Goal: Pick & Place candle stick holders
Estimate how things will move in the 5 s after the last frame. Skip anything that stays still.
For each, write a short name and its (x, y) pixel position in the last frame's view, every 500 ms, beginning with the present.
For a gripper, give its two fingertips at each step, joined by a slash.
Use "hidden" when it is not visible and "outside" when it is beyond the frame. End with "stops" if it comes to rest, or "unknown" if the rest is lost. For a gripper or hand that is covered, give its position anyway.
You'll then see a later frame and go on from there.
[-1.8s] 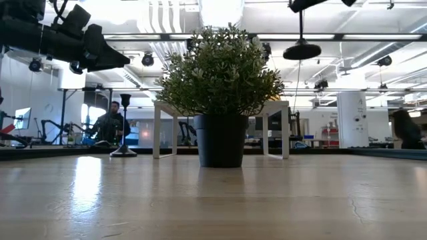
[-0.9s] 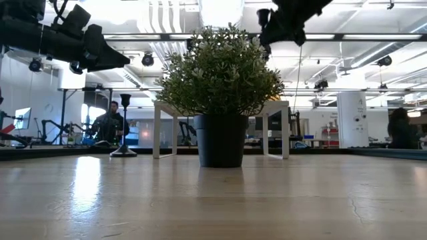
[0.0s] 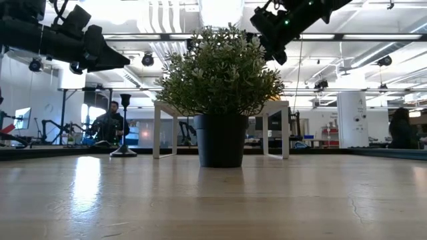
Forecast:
robot's left gripper: (124, 64)/(130, 61) (124, 64)/(130, 61) (124, 65)/(130, 61) (124, 65)/(130, 61) (124, 65)/(130, 61) (124, 65)/(130, 61) (124, 65)/(130, 61) (124, 65)/(130, 61) (124, 64)/(130, 61) (121, 70)/(127, 68) (105, 90)/(115, 90)
robot's right gripper: (243, 63)/(243, 63) (243, 65)/(243, 65) (241, 68)/(241, 68) (241, 68)/(242, 69) (240, 62)/(245, 67) (263, 38)/(266, 46) (314, 44)/(314, 51) (323, 70)/(323, 70) (328, 92)/(328, 92) (332, 75)/(332, 75) (331, 78)/(331, 78)

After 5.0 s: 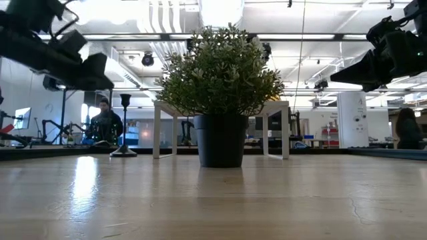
black candlestick holder: (124, 126) (124, 126) (124, 126) (124, 126) (126, 99) (130, 73) (153, 52) (181, 52) (192, 61) hidden hidden
robot's left gripper: (105, 90)/(115, 90) (109, 114)/(120, 116) (122, 117)/(132, 119) (125, 123)/(135, 124) (131, 112)/(131, 112) (138, 67)/(139, 67) (162, 41)/(163, 40) (190, 48)/(191, 47) (200, 61)/(200, 61) (203, 66)/(204, 65) (203, 67)/(204, 67)

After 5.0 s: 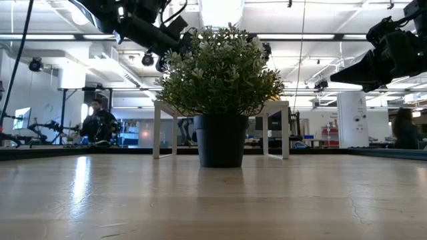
robot's left gripper: (203, 67)/(204, 67) (204, 67)/(205, 66) (202, 68)/(207, 65) (195, 67)/(201, 63) (163, 51)/(166, 46) (137, 34)/(137, 33) (112, 26)/(112, 26) (108, 44)/(108, 44) (114, 72)/(114, 72) stops

